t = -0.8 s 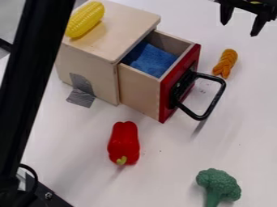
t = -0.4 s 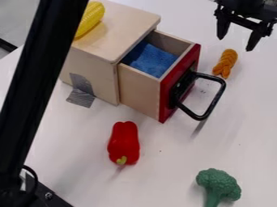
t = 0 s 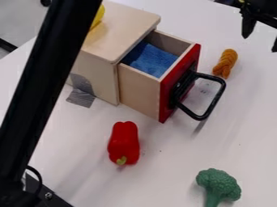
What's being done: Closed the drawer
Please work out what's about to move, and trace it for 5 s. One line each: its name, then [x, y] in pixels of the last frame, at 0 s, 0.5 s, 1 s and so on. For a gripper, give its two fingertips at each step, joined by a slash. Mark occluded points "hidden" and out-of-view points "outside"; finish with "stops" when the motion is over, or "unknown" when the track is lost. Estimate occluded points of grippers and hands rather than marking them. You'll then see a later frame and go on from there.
wooden drawer with red front and black handle: [161, 75] [161, 75] [161, 75] [157, 74] [154, 73] [153, 73] [153, 73] [154, 73] [156, 74] [132, 64] [119, 58]
black robot gripper: [245, 38]/[274, 51] [242, 62]/[272, 78] [229, 89]/[259, 108] [215, 97]/[245, 116] [209, 93]/[239, 113] [209, 87]/[241, 107] [200, 97]/[230, 115] [198, 104]/[220, 117] [203, 107]/[212, 112] [178, 95]/[187, 99] [166, 88]/[174, 92]

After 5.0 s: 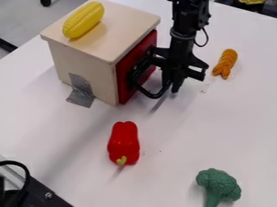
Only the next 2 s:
black robot gripper: [166, 88]/[174, 92] [162, 86]/[170, 90] [152, 86]/[171, 92] [172, 71]/[196, 81] [192, 57]/[221, 70]

